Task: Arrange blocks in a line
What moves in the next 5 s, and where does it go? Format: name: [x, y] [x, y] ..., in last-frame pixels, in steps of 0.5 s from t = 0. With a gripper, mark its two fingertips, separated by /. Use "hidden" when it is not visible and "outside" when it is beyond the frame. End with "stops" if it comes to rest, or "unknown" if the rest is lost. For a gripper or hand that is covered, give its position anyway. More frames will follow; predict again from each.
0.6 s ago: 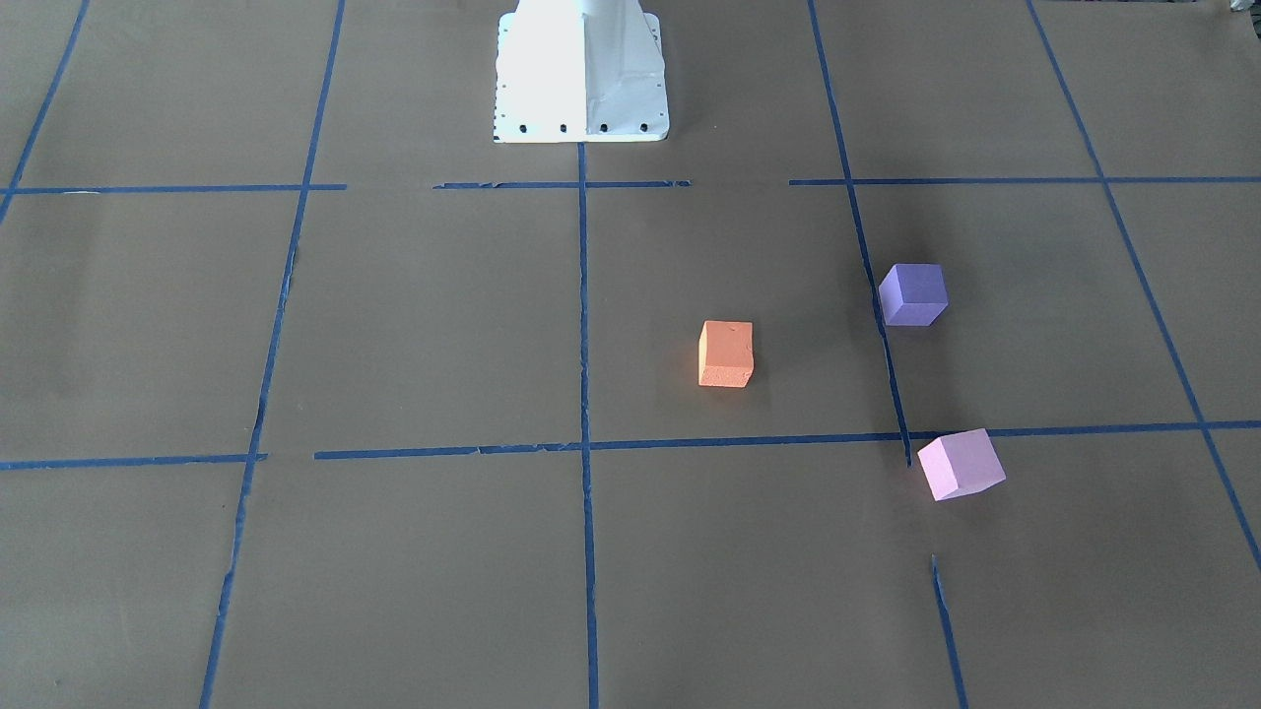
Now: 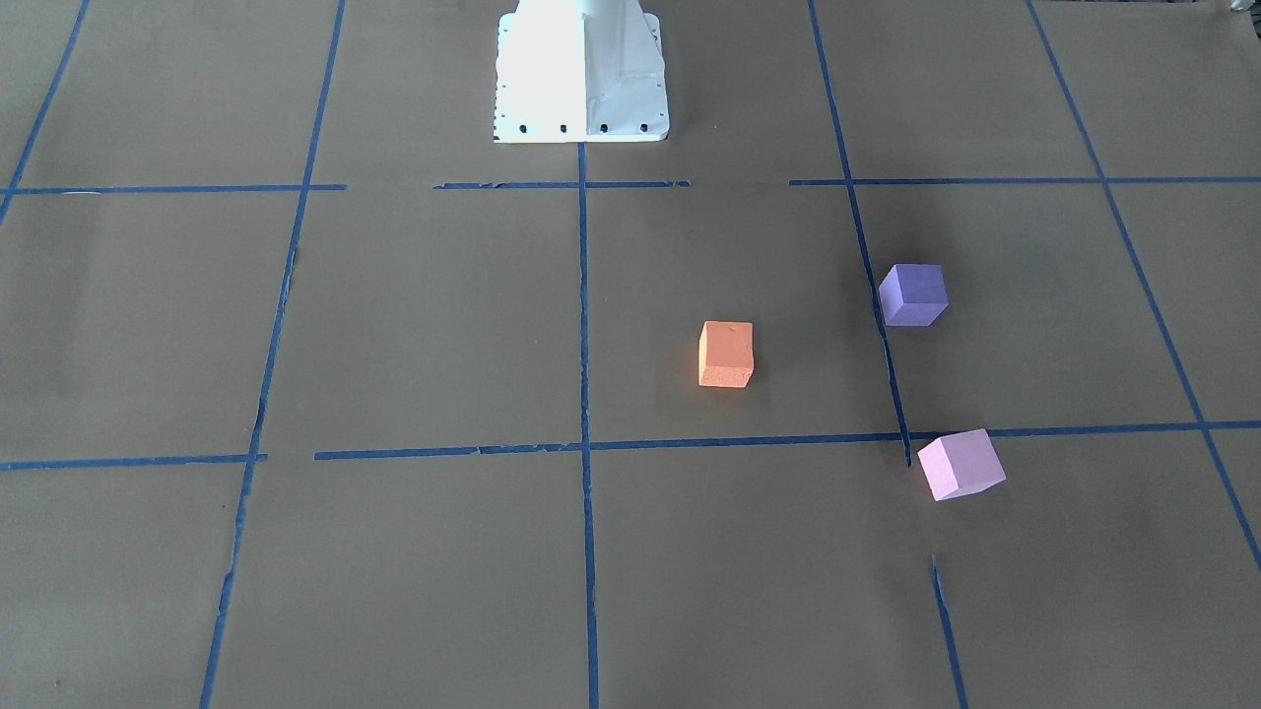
orange block: [725, 353] [725, 353] [725, 353] [725, 353] [725, 353] [738, 354] [832, 367] [914, 378] [925, 377] stops
robot's left gripper: outside [1245, 358]/[1161, 326] [970, 368]/[895, 352] [804, 369]/[734, 362] [755, 362]/[687, 361] [750, 364]/[689, 365] [784, 374]/[746, 375] [933, 386]/[895, 386] [956, 384]/[918, 384] [992, 381]/[925, 381] [1203, 377]/[1117, 368]

